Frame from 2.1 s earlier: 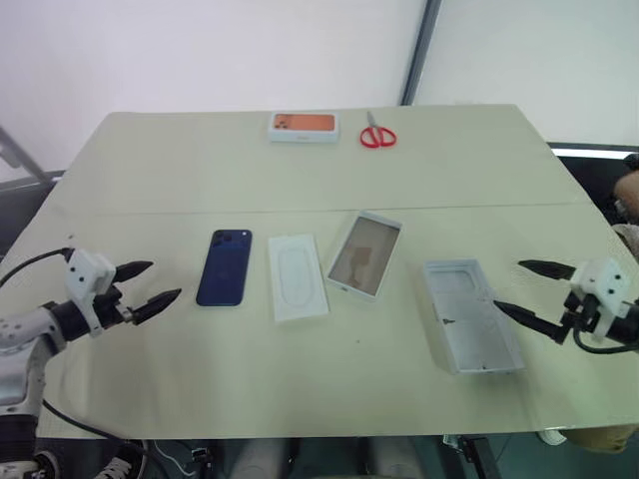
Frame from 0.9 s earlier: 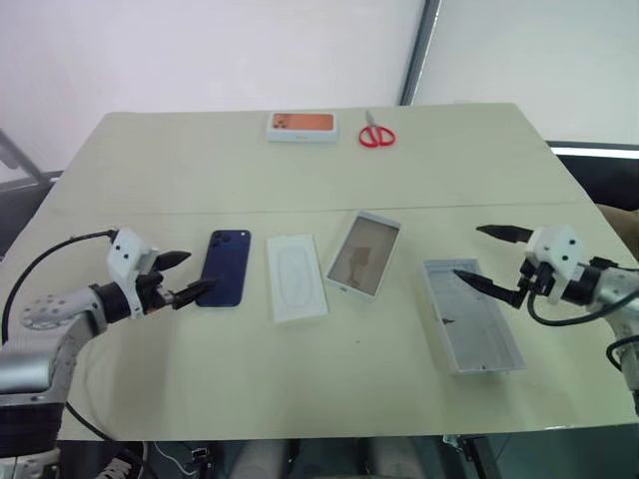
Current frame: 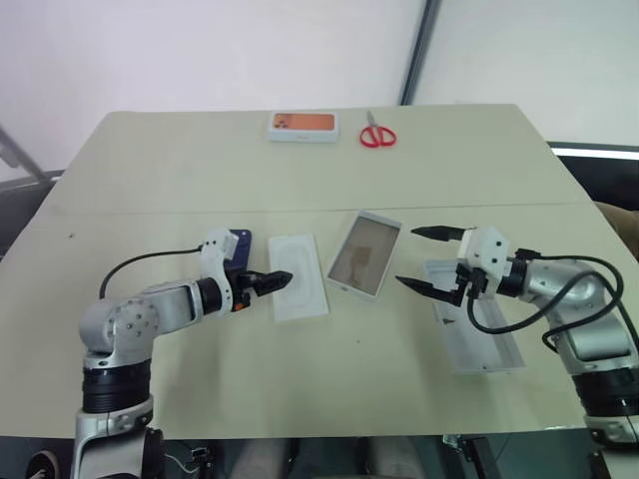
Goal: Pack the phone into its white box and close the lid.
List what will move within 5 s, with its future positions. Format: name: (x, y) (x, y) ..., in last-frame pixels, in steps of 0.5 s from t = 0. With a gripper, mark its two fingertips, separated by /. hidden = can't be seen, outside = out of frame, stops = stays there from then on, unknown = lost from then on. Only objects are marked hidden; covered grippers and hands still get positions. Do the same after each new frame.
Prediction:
white insert tray: (298, 276) (310, 277) (306, 267) (297, 251) (302, 243) (314, 249) (336, 255) (348, 265) stops
white box base with brown interior: (364, 255) (373, 256) (375, 255) (372, 256) (360, 262) (349, 274) stops
left gripper: (288, 277)/(294, 275) (299, 280)/(305, 276) (287, 272)/(291, 269) (278, 256)/(282, 254) (283, 247)/(287, 245) (295, 253)/(299, 251) (318, 259)/(322, 257) (333, 264)/(337, 262) (318, 255)/(330, 258) (294, 240)/(312, 252) (270, 226)/(294, 245)
right gripper: (410, 231)/(394, 276) (405, 231)/(388, 275) (384, 249)/(370, 292) (360, 272)/(351, 308) (349, 296)/(345, 306) (352, 292)/(348, 320) (405, 254)/(395, 282) (403, 244)/(390, 271) (385, 247)/(376, 267) (363, 250)/(360, 262) (342, 253)/(343, 256)

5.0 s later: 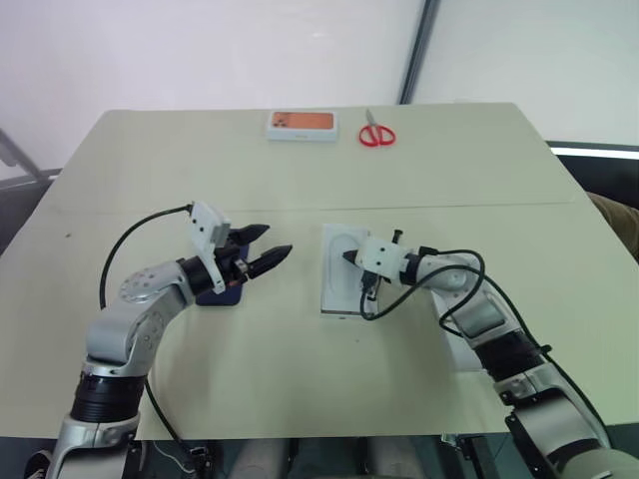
white insert tray: (349, 267) (352, 271) (352, 275) (354, 279) (353, 279) (345, 281) (336, 282) (327, 283) (329, 284) stops
white box base with brown interior: (349, 274) (352, 276) (352, 277) (354, 281) (353, 281) (345, 283) (336, 284) (327, 285) (329, 286) stops
left gripper: (270, 226)/(294, 245) (272, 226)/(295, 246) (273, 224)/(296, 244) (274, 224)/(297, 243) (275, 224)/(299, 242) (251, 231)/(270, 244) (222, 241)/(235, 245) (193, 250)/(200, 246) (199, 265)/(208, 261) (210, 270)/(220, 266) (216, 273)/(225, 269)
right gripper: (342, 253)/(343, 256) (344, 272)/(345, 275) (342, 293)/(343, 296) (341, 285)/(342, 288) (341, 255)/(342, 258) (310, 257)/(311, 261) (276, 253)/(277, 257) (243, 249)/(244, 253) (240, 263)/(241, 267) (246, 271)/(247, 275) (246, 267)/(247, 271)

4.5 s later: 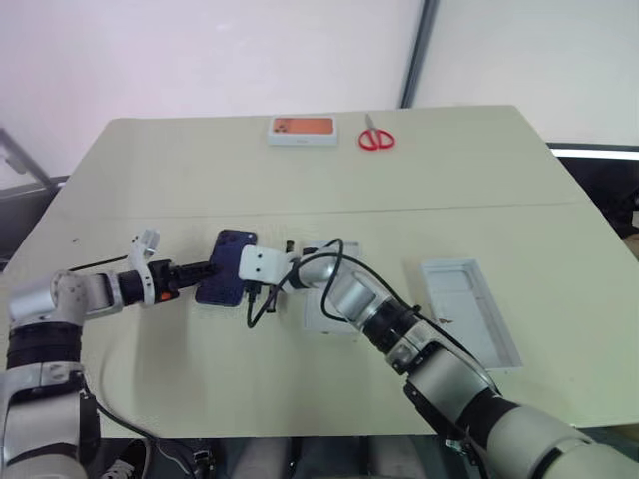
dark blue phone: (227, 267) (227, 265) (228, 262) (232, 245) (242, 232) (249, 233) (257, 235) (259, 233) (261, 232) (278, 240) (296, 249)
white insert tray: (332, 285) (333, 285) (334, 285) (332, 285) (332, 284) (332, 284) (332, 284) (320, 272) (309, 260) stops
white box base with brown interior: (332, 287) (333, 287) (334, 287) (332, 287) (332, 286) (332, 286) (332, 285) (320, 274) (309, 262) stops
left gripper: (210, 270)/(220, 266) (216, 273)/(225, 269) (222, 275)/(231, 271) (231, 261)/(238, 257) (244, 249)/(249, 244) (250, 251)/(255, 247) (257, 254)/(262, 250) (260, 252)/(265, 248) (262, 249)/(267, 245) (279, 254)/(284, 250) (296, 259)/(302, 255)
right gripper: (246, 271)/(247, 275) (246, 267)/(247, 271) (246, 263)/(247, 267) (262, 268)/(261, 287) (310, 286)/(309, 336) (315, 299)/(314, 334) (320, 311)/(319, 333) (311, 302)/(309, 317) (301, 276)/(296, 305) (323, 265)/(316, 296) (346, 253)/(337, 287)

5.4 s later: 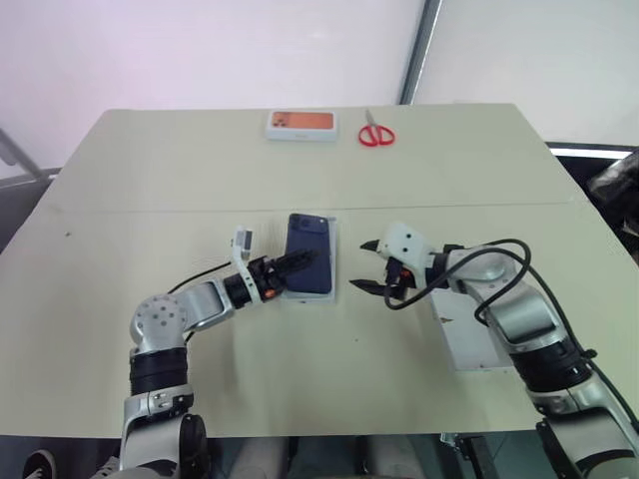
dark blue phone: (309, 253) (310, 255) (310, 258) (310, 260) (321, 263) (346, 269) (372, 275) (382, 278) stops
white box base with brown interior: (310, 261) (310, 261) (310, 261) (310, 261) (320, 264) (347, 270) (374, 277) (384, 279) stops
left gripper: (310, 259)/(318, 253) (304, 265)/(315, 259) (286, 266)/(301, 260) (260, 253)/(270, 247) (266, 255)/(273, 251) (302, 270)/(308, 266) (338, 285)/(342, 282) (352, 290)/(355, 288) (350, 288)/(353, 286) (349, 287)/(352, 285) (342, 287)/(345, 286)
right gripper: (359, 246)/(348, 281) (353, 247)/(343, 282) (350, 249)/(340, 280) (347, 254)/(344, 265) (354, 260)/(353, 263) (378, 270)/(377, 273) (402, 280)/(402, 283) (411, 285)/(411, 288) stops

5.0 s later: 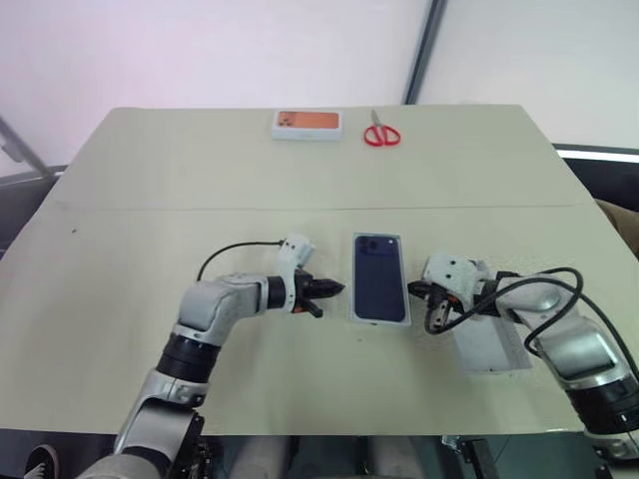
white box lid with blue phone picture: (482, 316) (485, 313) (489, 313) (489, 316) (487, 315) (475, 303) (424, 198) (360, 213) (321, 243) (326, 262) (338, 259)
left gripper: (342, 287)/(345, 286) (323, 257)/(326, 258) (296, 246)/(309, 271) (299, 243)/(313, 276) (299, 237)/(317, 270) (298, 236)/(316, 267) (290, 226)/(310, 253) (277, 212)/(301, 234) (279, 215)/(303, 236) (301, 254)/(304, 255) (325, 262)/(328, 263)
right gripper: (407, 285)/(407, 288) (426, 275)/(425, 278) (446, 257)/(425, 286) (473, 294)/(437, 312) (460, 308)/(436, 316) (444, 304)/(440, 306) (403, 197)/(400, 194) (351, 206)/(348, 202) (315, 232)/(312, 229) (318, 250)/(316, 247) (342, 236)/(337, 229)

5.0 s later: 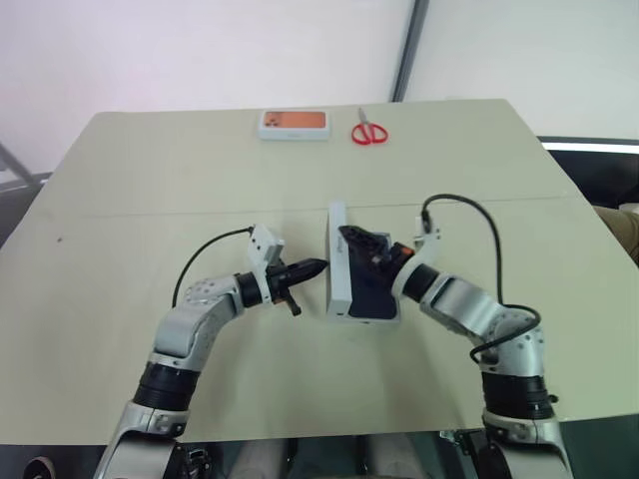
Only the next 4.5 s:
white box lid with blue phone picture: (338, 258) (368, 272) (370, 274) (372, 274) (377, 274) (383, 275) (388, 278) stops
left gripper: (326, 262)/(329, 263) (360, 260)/(363, 261) (342, 268)/(345, 269) (337, 279)/(340, 280) (343, 273)/(346, 274) (349, 268)/(352, 269) (356, 254)/(359, 255) (361, 238)/(364, 239) (339, 268)/(346, 277) (281, 236)/(299, 264)
right gripper: (343, 236)/(338, 228) (448, 217)/(420, 224) (424, 239)/(411, 244) (405, 254)/(403, 257) (406, 254)/(404, 257) (411, 261)/(409, 264) (417, 254)/(416, 257) (416, 236)/(414, 239) (402, 280)/(395, 292) (424, 249)/(401, 286)

